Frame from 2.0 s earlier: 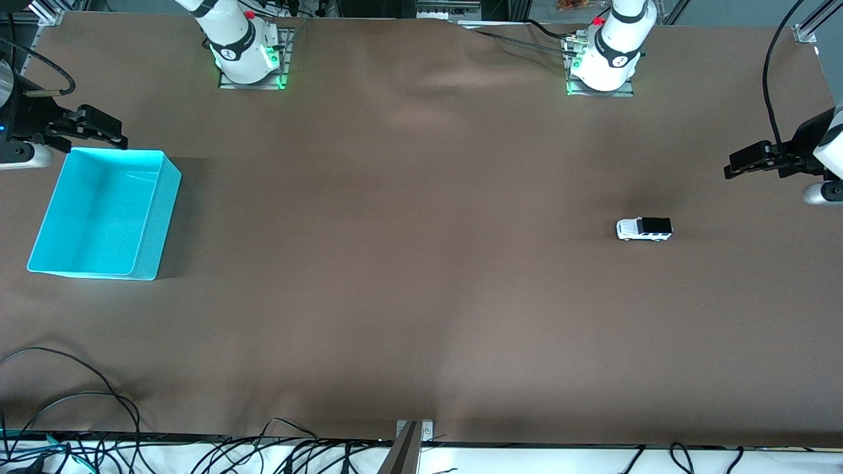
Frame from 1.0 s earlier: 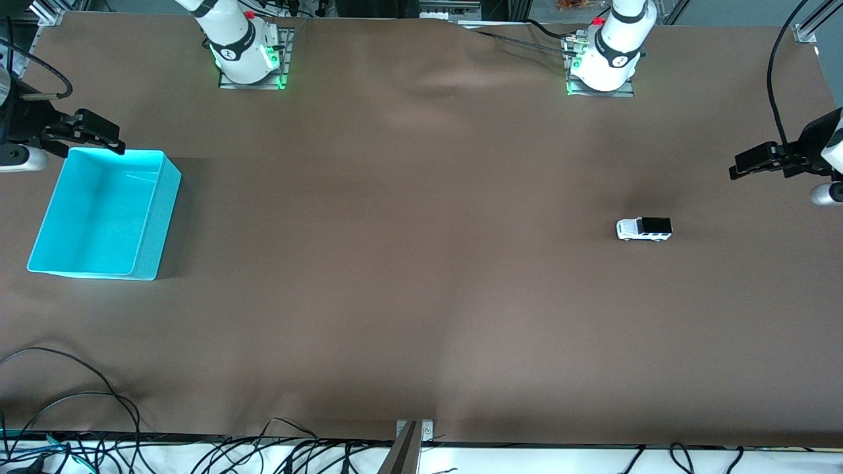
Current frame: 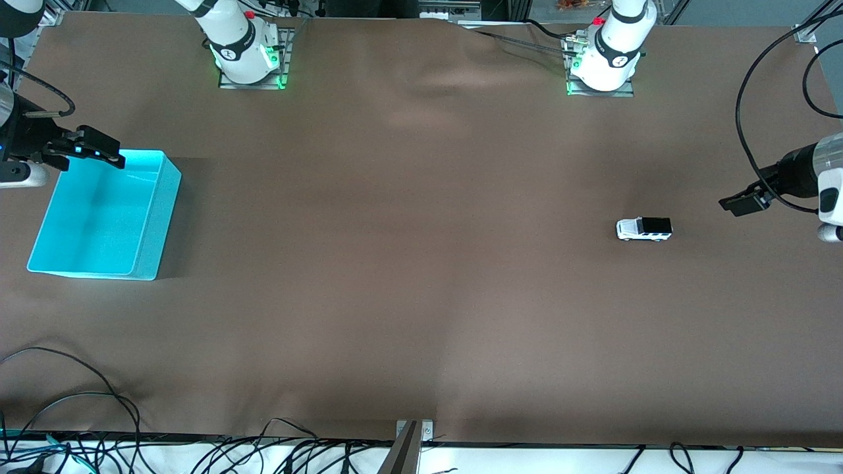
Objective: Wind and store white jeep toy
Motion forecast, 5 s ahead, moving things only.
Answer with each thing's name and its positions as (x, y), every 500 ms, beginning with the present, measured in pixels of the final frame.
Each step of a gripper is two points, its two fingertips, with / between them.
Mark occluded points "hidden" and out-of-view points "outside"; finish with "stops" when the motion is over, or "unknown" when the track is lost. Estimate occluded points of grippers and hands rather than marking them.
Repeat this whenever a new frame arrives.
white jeep toy: (644, 229) (644, 229) (644, 229) (644, 229) (644, 229) (644, 229) (638, 230) (617, 230) (598, 227) (606, 227) (629, 229)
robot's left gripper: (723, 204)/(759, 176) (717, 237)/(729, 195) (696, 252)/(694, 212) (673, 248)/(668, 213) (659, 242)/(652, 210) (652, 241)/(647, 212) (644, 239)/(641, 222) (614, 238)/(612, 221) (599, 233)/(598, 216) (606, 234)/(604, 217) (633, 236)/(632, 219)

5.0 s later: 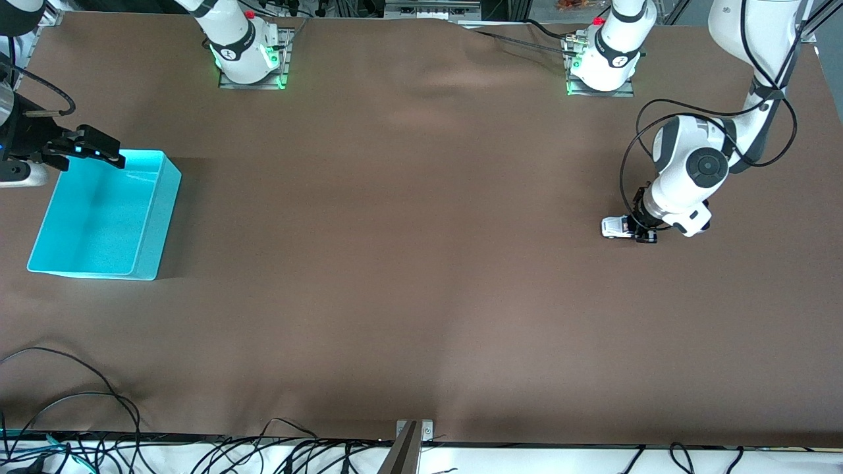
white jeep toy: (630, 229) (657, 229) (686, 230) (686, 229) (644, 226) (584, 222) (502, 218) (407, 215) (310, 213) (229, 211) (194, 211)
robot's left gripper: (633, 236)/(632, 219) (661, 237)/(660, 220) (693, 238)/(691, 221) (708, 247)/(704, 215) (747, 241)/(750, 207) (777, 243)/(791, 206) (785, 241)/(820, 212) (780, 222)/(830, 210) (742, 207)/(794, 206) stops

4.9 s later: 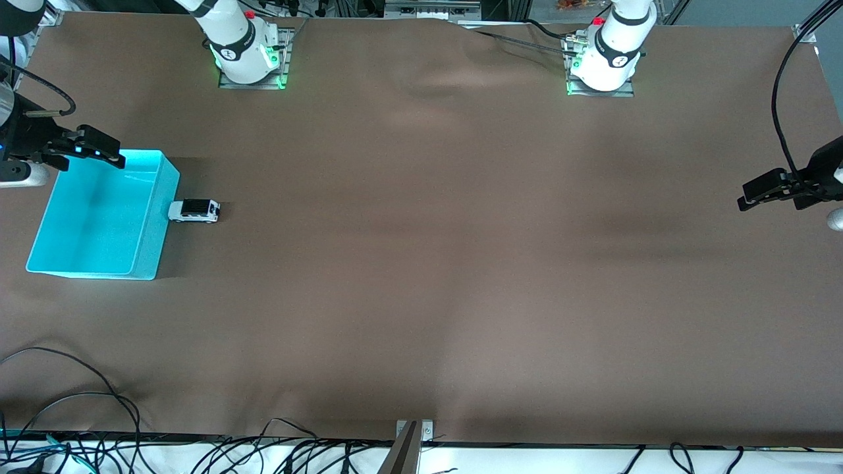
robot's left gripper: (742, 205)/(794, 204) (741, 205)/(793, 204) (743, 205)/(795, 204) (743, 205)/(795, 204) (732, 197)/(784, 196) (730, 194)/(781, 194) (716, 194)/(771, 196) (715, 194)/(771, 196) (715, 194)/(768, 196) stops
robot's right gripper: (70, 166)/(121, 163) (68, 165)/(119, 163) (73, 167)/(123, 165) (101, 175)/(147, 174) (136, 186)/(177, 185) (157, 190)/(194, 190) (163, 184)/(195, 195) (179, 176)/(200, 199) (187, 183)/(195, 211) (190, 188)/(192, 217) (195, 189)/(197, 218)

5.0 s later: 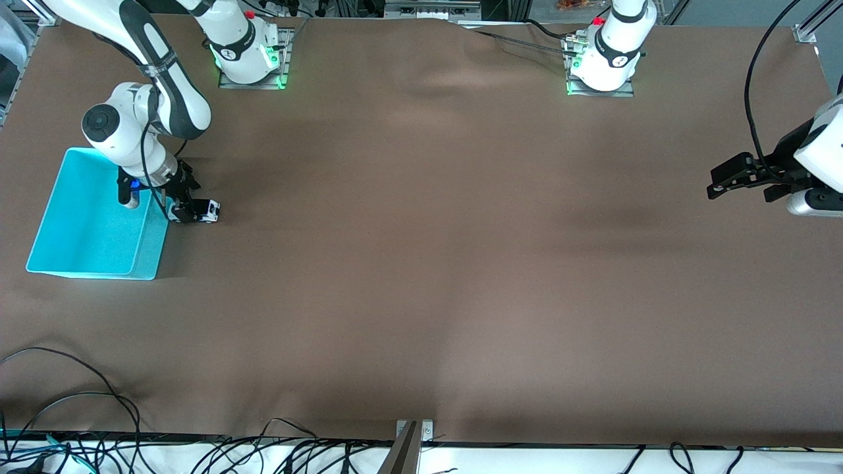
white jeep toy: (194, 211) (193, 210) (189, 207) (194, 207) (193, 208) (169, 204) (116, 191) (96, 190) (98, 195) (106, 200) (123, 207)
robot's right gripper: (195, 189)/(197, 218) (197, 194)/(199, 216) (194, 199)/(195, 214) (198, 198)/(200, 213) (198, 196)/(205, 212) (165, 192)/(179, 203) (110, 180)/(128, 187) (91, 178)/(110, 184) (91, 184)/(111, 189) (98, 187)/(122, 195) (109, 187)/(143, 200)

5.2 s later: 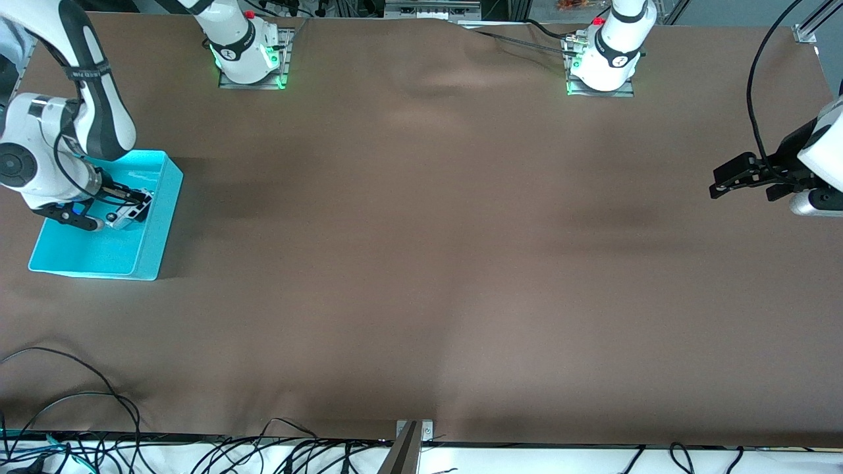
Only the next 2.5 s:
robot's right gripper: (101, 183)/(137, 196) (79, 177)/(113, 195) (76, 176)/(111, 194) (51, 151)/(89, 163) (57, 136)/(98, 143) (88, 141)/(133, 146)

